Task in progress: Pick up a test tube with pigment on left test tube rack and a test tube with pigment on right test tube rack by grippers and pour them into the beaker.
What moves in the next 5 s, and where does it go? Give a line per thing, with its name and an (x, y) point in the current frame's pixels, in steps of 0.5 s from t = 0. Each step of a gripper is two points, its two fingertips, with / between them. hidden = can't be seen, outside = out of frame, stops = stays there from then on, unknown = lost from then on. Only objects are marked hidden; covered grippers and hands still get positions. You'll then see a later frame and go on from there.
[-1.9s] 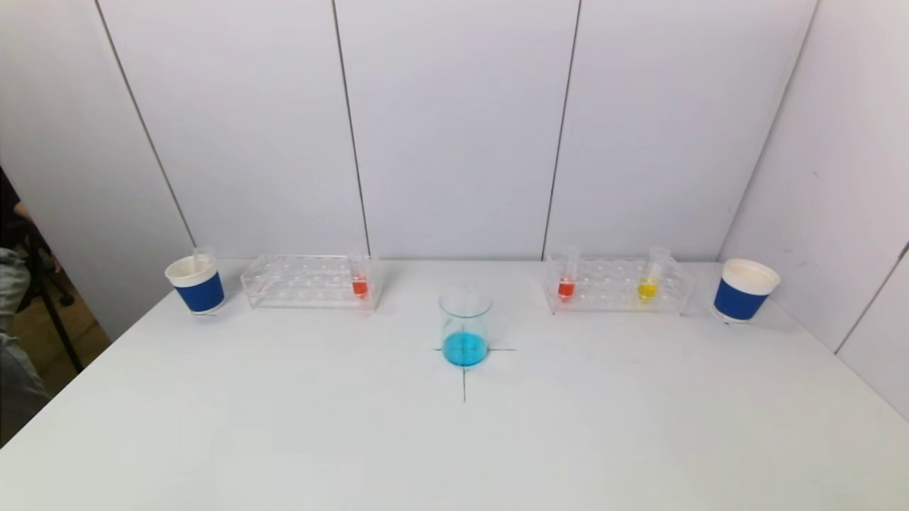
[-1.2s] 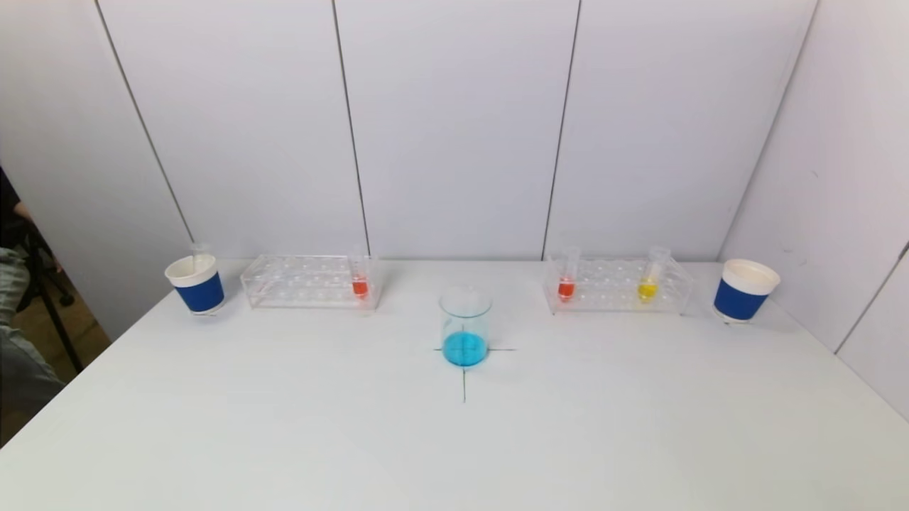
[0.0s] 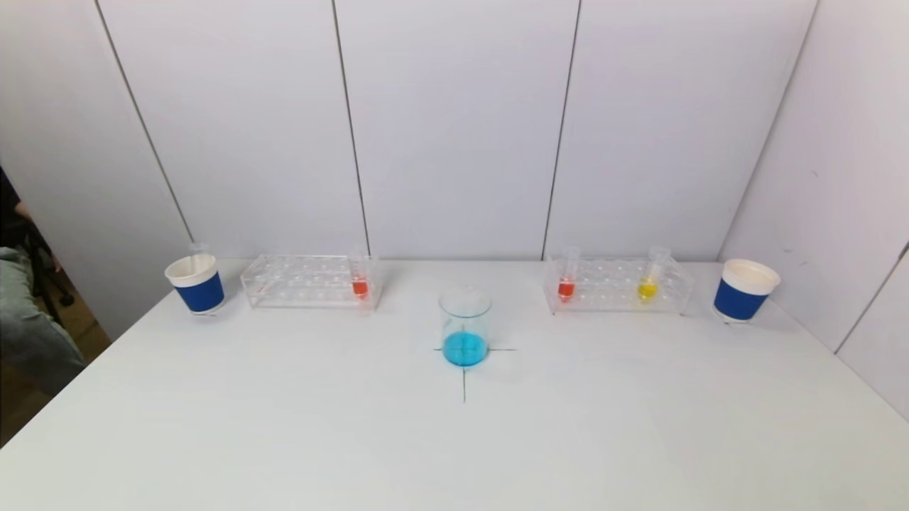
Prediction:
robot's right gripper: outside outside outside outside outside (798, 160)/(895, 164) (677, 177)/(764, 180) (613, 212)/(690, 213) (581, 241)/(648, 243) (568, 255)/(631, 257) (561, 260)/(623, 263)

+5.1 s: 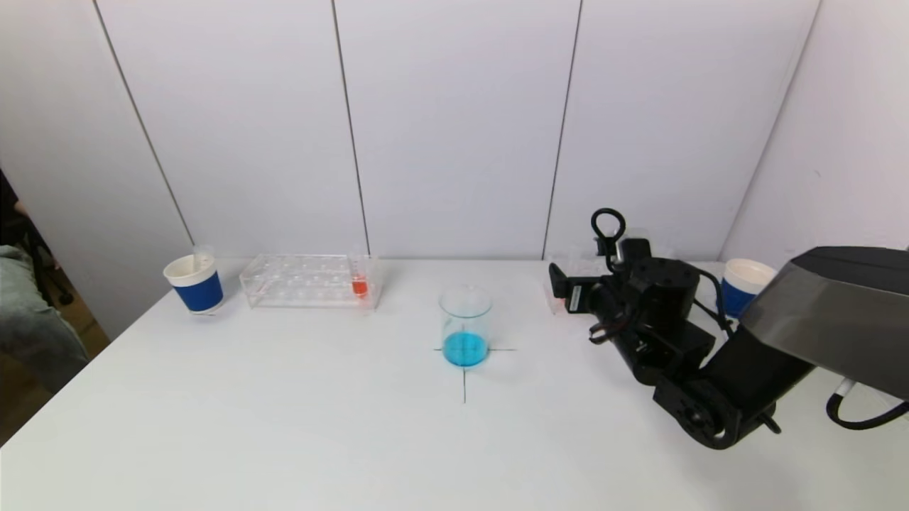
robot's right gripper: (560, 262)/(622, 264) (557, 261)/(617, 263) (550, 256)/(608, 258) (547, 250)/(604, 252) (552, 248)/(608, 250) (552, 248)/(608, 251) (551, 249)/(607, 251) (547, 251)/(603, 252) (547, 251)/(602, 253) (548, 251)/(602, 252) (566, 251)/(584, 251)

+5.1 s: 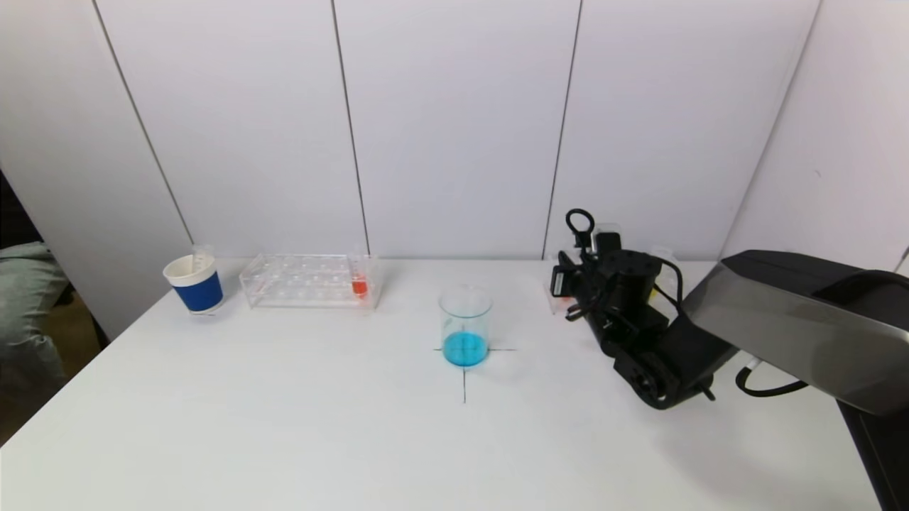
test tube with red pigment: (570, 274) (570, 274) (570, 271) (572, 261) (575, 240) (572, 215) (568, 188) (563, 161) (550, 165) (532, 179) (509, 203)
robot's right gripper: (568, 251)/(583, 251) (569, 250)/(582, 250) (569, 248)/(583, 249) (573, 237)/(586, 238) (575, 216)/(590, 216) (583, 183)/(598, 183) (579, 136)/(594, 135) (561, 121)/(575, 115) (544, 134)/(555, 122) (520, 166)/(527, 151) (496, 196)/(500, 179)

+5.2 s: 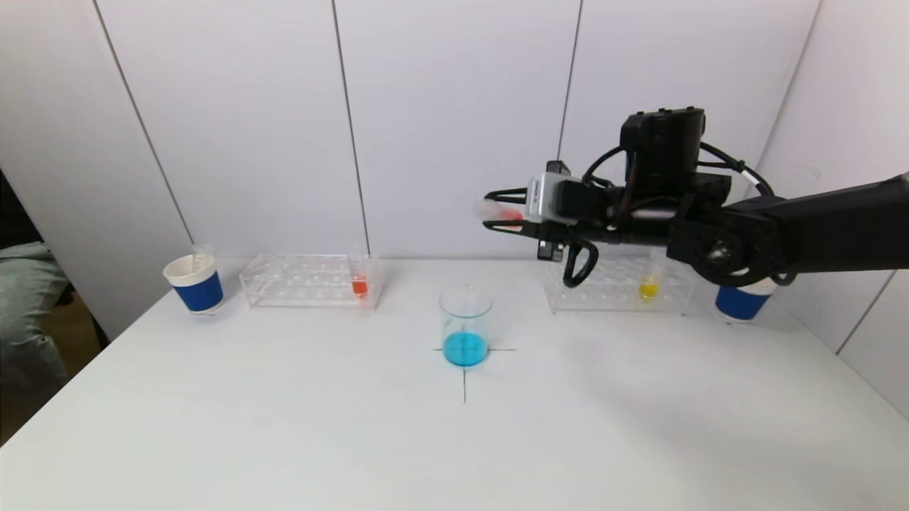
test tube with red pigment: (500, 213) (495, 222) (489, 230) (490, 238) (490, 243) (488, 244) (487, 243) stops
robot's right gripper: (489, 211)/(491, 193) (483, 227)/(485, 210) (479, 230)/(481, 213) (480, 239)/(482, 223) (481, 246)/(482, 231) stops

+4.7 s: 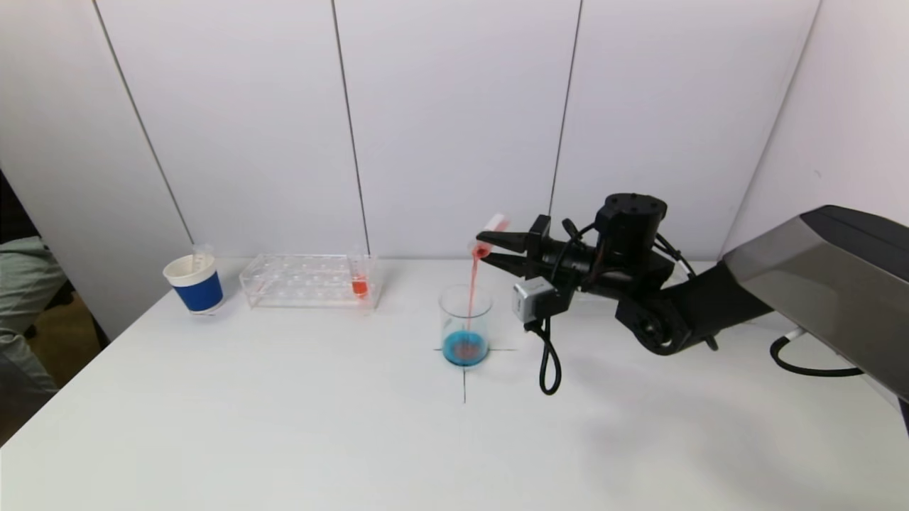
test tube with red pigment: (489, 238) (486, 236) (484, 234) (484, 233) (483, 246) (485, 233) (511, 179) (557, 137) (630, 117) (707, 119) (742, 145)
robot's right gripper: (481, 244)/(482, 231) (480, 244)/(480, 231) (479, 242)/(478, 230) (479, 242)/(478, 230) (477, 253)/(477, 240) (479, 232)/(483, 216) (501, 165)/(513, 151) (551, 104)/(567, 98) (636, 74)/(652, 72) (714, 82)/(731, 82) (750, 111)/(767, 111)

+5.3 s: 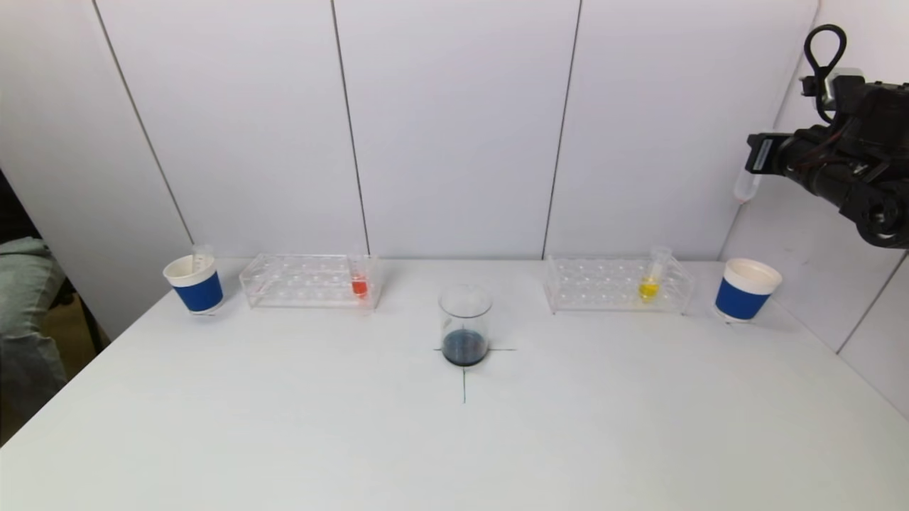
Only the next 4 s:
test tube with red pigment: (753, 165) (761, 201) (760, 229) (760, 248) (757, 256) (757, 259) stops
robot's right gripper: (760, 133)/(777, 134) (768, 171)/(784, 172) (767, 198)/(783, 200) (766, 214)/(781, 216) (764, 225)/(780, 227) (763, 227)/(779, 230) stops

